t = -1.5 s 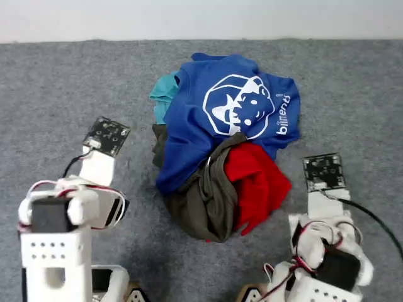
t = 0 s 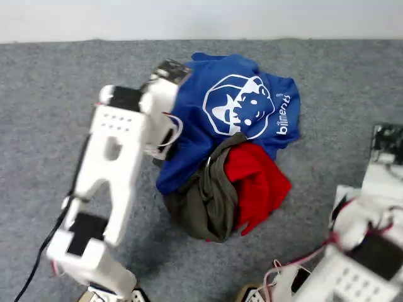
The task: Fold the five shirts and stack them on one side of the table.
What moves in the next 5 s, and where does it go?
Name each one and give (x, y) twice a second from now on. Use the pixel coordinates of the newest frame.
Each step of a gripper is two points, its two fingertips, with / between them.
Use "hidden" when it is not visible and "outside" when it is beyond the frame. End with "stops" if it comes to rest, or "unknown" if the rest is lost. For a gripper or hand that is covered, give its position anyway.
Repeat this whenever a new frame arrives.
blue shirt with white logo: (224, 113) (226, 109) (228, 106) (208, 100) (91, 101) (12, 129) (23, 125) (24, 129) stops
dark olive shirt: (197, 184) (195, 180) (192, 176) (170, 164) (69, 138) (8, 167) (21, 178) (25, 191) stops
teal shirt: hidden hidden hidden (205, 92) (205, 92) (205, 92) (205, 92) (205, 92) (205, 91) (204, 91) (192, 90)
white shirt: hidden hidden hidden hidden (207, 106) (207, 106) (207, 106) (207, 105) (207, 102) (207, 100) (199, 100)
left gripper: (157, 143)/(173, 152) (165, 134)/(177, 141) (173, 125)/(181, 129) (151, 106)/(156, 108) (39, 64)/(44, 63) outside outside outside outside outside (163, 96)/(169, 98)
right gripper: (346, 211)/(356, 213) (348, 207)/(358, 209) (350, 204)/(359, 206) (351, 202)/(360, 203) (349, 203)/(359, 204) (349, 203)/(359, 204) (349, 203)/(359, 204) (349, 203)/(358, 205) (347, 204)/(357, 206) stops

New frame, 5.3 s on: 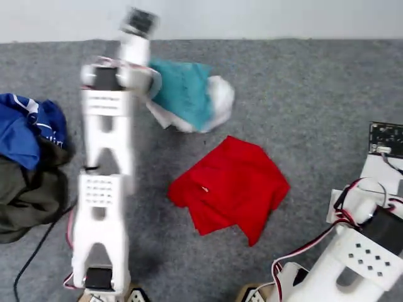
red shirt: (232, 187) (232, 187) (232, 187) (232, 187) (232, 188) (233, 188) (228, 182) (201, 166) (134, 147) (181, 159) (213, 164)
teal shirt: (173, 90) (66, 101) (62, 100) (58, 100) (54, 99) stops
white shirt: (189, 103) (37, 98) (34, 123) (32, 149) (30, 170) stops
left gripper: (139, 79)/(144, 81) outside outside outside (94, 124)/(113, 125) (178, 165)/(190, 169) (204, 152)/(211, 156) (168, 100)/(174, 103) (100, 64)/(111, 69) (220, 125)/(227, 131) (276, 148)/(282, 156)
right gripper: (345, 206)/(355, 208) (345, 206)/(355, 208) (345, 206)/(355, 208) (345, 206)/(355, 208) (345, 207)/(354, 208) (344, 208)/(353, 210) (343, 208)/(353, 210) (343, 208)/(353, 210) (343, 208)/(353, 210) (348, 209)/(358, 211) (349, 215)/(359, 218)

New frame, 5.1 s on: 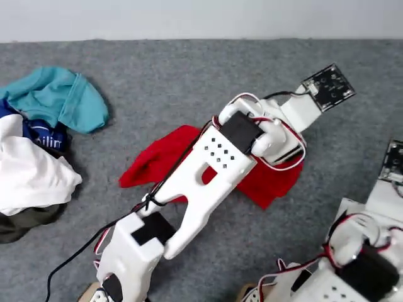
red shirt: (217, 165) (217, 165) (217, 165) (217, 165) (217, 165) (217, 165) (217, 165) (217, 165) (219, 160) (239, 169) (253, 175)
left gripper: (282, 150)/(288, 158) (196, 69)/(225, 69) (87, 112)/(111, 112) (77, 118)/(96, 118) (77, 118)/(96, 118) (77, 118)/(96, 118) (77, 118)/(96, 118) (77, 118)/(96, 118) (85, 126)/(107, 127) (144, 143)/(162, 151) (164, 160)/(178, 167)
right gripper: (349, 217)/(359, 220) (322, 217)/(335, 218) (198, 195)/(200, 180) (154, 209)/(157, 190) (165, 205)/(167, 189) (164, 206)/(166, 190) (167, 208)/(169, 193) (174, 187)/(177, 182) (203, 157)/(208, 153) (281, 124)/(289, 120) (311, 134)/(323, 120)

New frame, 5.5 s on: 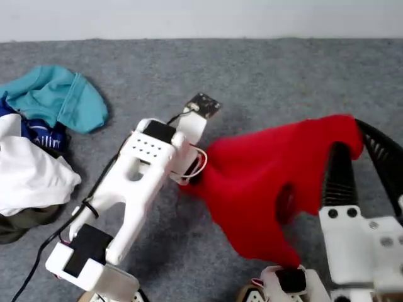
red shirt: (268, 181) (236, 184) (211, 162) (212, 171) (216, 168) (217, 167) (217, 166) (219, 163) (223, 160) (227, 156) (226, 156)
left gripper: (184, 176)/(193, 182) (135, 145)/(155, 152) (126, 146)/(145, 152) (162, 174)/(179, 185) (199, 207)/(207, 220) (214, 215)/(218, 229) (217, 204)/(221, 213) (196, 181)/(201, 185) (141, 143)/(148, 147) (86, 105)/(95, 109) (59, 83)/(69, 87)
right gripper: (340, 143)/(356, 120) (275, 102)/(282, 96) (196, 45)/(204, 41) (228, 84)/(234, 80) (252, 92)/(259, 89) (257, 92)/(263, 89) (257, 93)/(263, 90) (274, 102)/(282, 97) (316, 123)/(328, 111) (358, 144)/(374, 126) (362, 139)/(379, 120)

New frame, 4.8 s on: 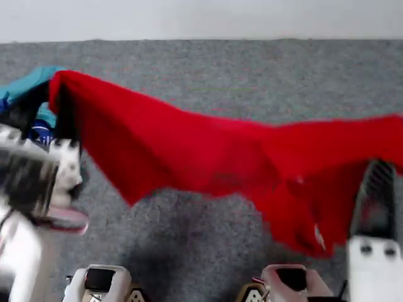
red shirt: (230, 154) (221, 159) (213, 164) (202, 143) (210, 151) (207, 163) (210, 143) (207, 131) (202, 143) (202, 160) (203, 173)
left gripper: (53, 82)/(63, 86) (68, 85)/(78, 89) (84, 89)/(93, 92) (72, 84)/(81, 87) (51, 87)/(62, 91) (35, 97)/(47, 101) (57, 77)/(67, 81) (91, 66)/(99, 69) (107, 81)/(113, 83) (109, 110)/(115, 113) (108, 141)/(114, 145)
right gripper: (383, 157)/(402, 135) (330, 110)/(345, 96) (278, 63)/(287, 57) (279, 44)/(289, 38) (342, 93)/(357, 77) (374, 140)/(391, 125) (358, 75)/(372, 68) (318, 38)/(328, 35) (287, 59)/(294, 57) (281, 101)/(288, 98) (280, 160)/(287, 158)

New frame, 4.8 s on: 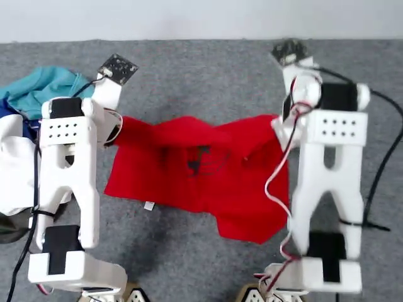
red shirt: (203, 170) (204, 175) (205, 177) (206, 177) (206, 177) (206, 177) (206, 177) (207, 177) (219, 179) stops
left gripper: (109, 131)/(115, 134) (108, 156)/(114, 160) (109, 171)/(114, 176) (107, 173)/(115, 179) (106, 175)/(115, 183) (106, 176)/(116, 185) (106, 176)/(116, 185) (106, 176)/(116, 185) (106, 176)/(116, 185) (105, 137)/(118, 142) (116, 135)/(124, 138)
right gripper: (283, 129)/(290, 126) (277, 193)/(284, 190) (277, 212)/(284, 208) (281, 195)/(290, 189) (285, 178)/(295, 171) (284, 163)/(295, 156) (276, 153)/(285, 148) (268, 143)/(275, 140) (303, 146)/(310, 145) (309, 150)/(315, 148) (308, 151)/(314, 149)

